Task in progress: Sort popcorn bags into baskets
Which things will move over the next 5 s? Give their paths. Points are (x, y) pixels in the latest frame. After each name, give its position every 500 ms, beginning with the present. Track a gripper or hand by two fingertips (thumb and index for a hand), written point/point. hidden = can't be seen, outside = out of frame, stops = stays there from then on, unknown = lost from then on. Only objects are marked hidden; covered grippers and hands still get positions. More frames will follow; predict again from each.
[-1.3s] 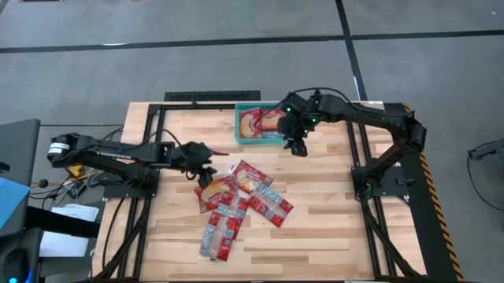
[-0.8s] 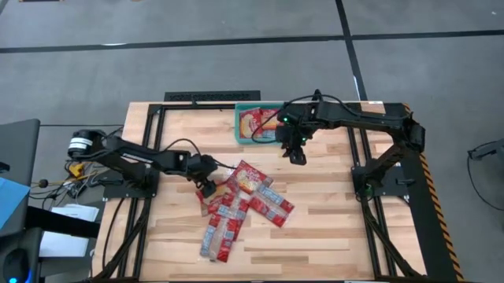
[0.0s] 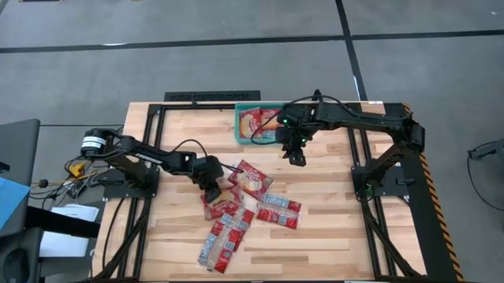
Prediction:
red popcorn bag: (221, 202) (222, 193) (222, 185) (223, 176) (222, 174) (223, 173) (228, 165) (250, 129) (260, 113) (257, 119) (253, 123)
hand on the right: outside outside outside outside outside outside outside outside (315, 277)/(316, 262) (304, 277)/(297, 260) (292, 277)/(282, 256)
robot's left gripper: (215, 194)/(215, 194) (221, 174)/(221, 174) (219, 168)/(219, 168) (219, 167)/(219, 167) (219, 167)/(219, 167) (219, 167)/(219, 167) (219, 165)/(219, 165) (215, 156)/(217, 160) (210, 157)/(213, 161) stops
robot's right gripper: (283, 159)/(283, 151) (264, 155)/(264, 147) (243, 165)/(242, 155) (233, 173)/(231, 162) (232, 161)/(231, 149) (232, 170)/(231, 159) (231, 165)/(231, 164) (254, 123)/(254, 123) (272, 107)/(272, 106) (266, 114)/(265, 113) (256, 111)/(255, 104)

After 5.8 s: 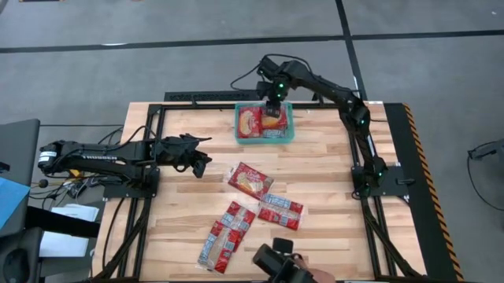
red popcorn bag: (250, 180) (250, 180) (251, 181) (257, 184) (259, 186) (253, 182) (253, 182) (253, 182) (251, 162) (248, 128) (247, 117)
robot's left gripper: (209, 155)/(212, 159) (214, 160)/(218, 165) (230, 168)/(237, 175) (236, 175)/(242, 181) (241, 180)/(241, 180) (242, 167)/(242, 167) (242, 168)/(242, 168) (242, 167)/(242, 167) (234, 154)/(236, 157) (219, 133)/(223, 137) (216, 135)/(221, 139)
robot's right gripper: (268, 110)/(270, 103) (277, 144)/(277, 142) (304, 160)/(305, 156) (314, 167)/(315, 164) (301, 174)/(302, 170) (271, 172)/(274, 162) (252, 172)/(251, 161) (246, 174)/(245, 171) (250, 160)/(250, 159) (254, 107)/(254, 107) (249, 109)/(249, 109)

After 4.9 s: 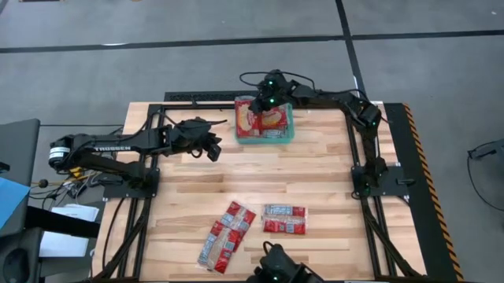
red popcorn bag: (218, 247) (218, 247) (218, 247) (218, 248) (219, 254) (220, 260) (224, 231) (239, 187) (247, 159) (251, 140) (255, 127)
red popcorn bag: (233, 223) (233, 223) (233, 223) (234, 224) (237, 226) (240, 229) (245, 214) stops
robot's left gripper: (217, 135)/(221, 139) (217, 137)/(221, 141) (210, 172)/(215, 180) (210, 208)/(217, 215) (217, 229)/(225, 236) (220, 237)/(221, 238) (229, 208)/(229, 208) (239, 170)/(239, 170) (245, 147)/(245, 147) (247, 126)/(247, 126) (246, 114)/(246, 114)
robot's right gripper: (248, 109)/(249, 108) (250, 113)/(254, 111) (269, 101)/(275, 96) (289, 103)/(293, 96) (299, 107)/(303, 100) (302, 110)/(306, 103) (310, 124)/(312, 118) (293, 147)/(293, 141) (283, 159)/(284, 152) (270, 151)/(270, 135) (269, 142)/(269, 130)

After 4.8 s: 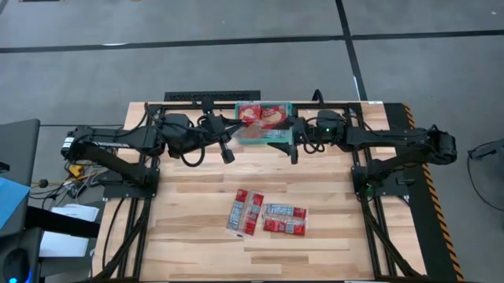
red popcorn bag: (254, 128) (258, 125) (256, 122) (256, 122) (261, 122) (265, 123) (265, 125) (266, 122) (267, 115) (271, 108) (283, 109)
robot's left gripper: (246, 120)/(246, 120) (248, 114)/(248, 114) (253, 121)/(253, 121) (254, 120)/(254, 120) (264, 124)/(264, 124) (267, 120)/(267, 120) (267, 119)/(267, 119) (268, 121)/(268, 121) (267, 121)/(267, 122) (257, 113)/(261, 124) (251, 116)/(256, 128)
robot's right gripper: (267, 144)/(268, 127) (274, 134)/(272, 134) (280, 110)/(276, 120) (278, 113)/(274, 124) (277, 115)/(272, 126) (276, 119)/(272, 129) (276, 124)/(272, 135) (275, 126)/(272, 132) (274, 125)/(273, 126) (278, 110)/(278, 110) (289, 113)/(289, 112)

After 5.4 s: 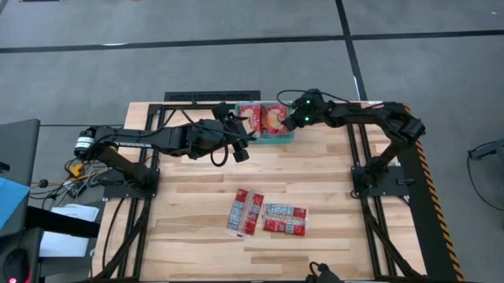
red popcorn bag: (245, 213) (245, 213) (245, 213) (247, 213) (252, 214) (256, 212) (249, 177) (248, 169) (248, 169) (249, 169) (253, 171)
red popcorn bag: (285, 219) (285, 219) (285, 219) (286, 220) (289, 221) (295, 224) stops
robot's left gripper: (249, 117)/(254, 129) (245, 120)/(251, 132) (232, 167)/(239, 175) (232, 191)/(239, 197) (240, 200)/(248, 206) (246, 203)/(246, 203) (251, 159)/(251, 159) (245, 153)/(246, 155) (233, 145)/(242, 154) (237, 151)/(244, 160) (239, 166)/(240, 167)
robot's right gripper: (281, 122)/(282, 122) (279, 118)/(284, 116) (294, 113)/(301, 108) (296, 115)/(303, 110) (294, 120)/(301, 114) (291, 136)/(296, 130) (292, 143)/(294, 139) (292, 152)/(295, 145) (291, 157)/(294, 149) stops

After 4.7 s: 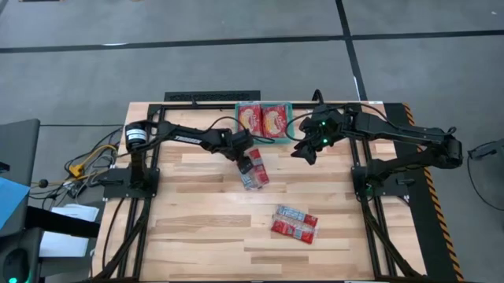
red popcorn bag: (252, 170) (254, 172) (257, 164) (256, 135) (256, 113) (255, 107) (255, 106) (260, 108) (267, 97) (276, 98) (280, 111)
robot's left gripper: (237, 156)/(243, 165) (240, 167)/(240, 167) (246, 160)/(246, 160) (239, 129)/(239, 129) (229, 107)/(229, 107) (228, 103)/(228, 103) (229, 104)/(229, 104) (237, 108)/(237, 108) (232, 103)/(236, 107) (209, 96)/(221, 103) (205, 95)/(217, 102)
robot's right gripper: (291, 156)/(294, 149) (291, 156)/(294, 149) (287, 156)/(290, 149) (279, 150)/(280, 139) (272, 129)/(275, 117) (273, 125)/(274, 112) (273, 124)/(274, 110) (269, 123)/(269, 113) (268, 114)/(268, 113) (294, 100)/(295, 100) (287, 124)/(288, 123)

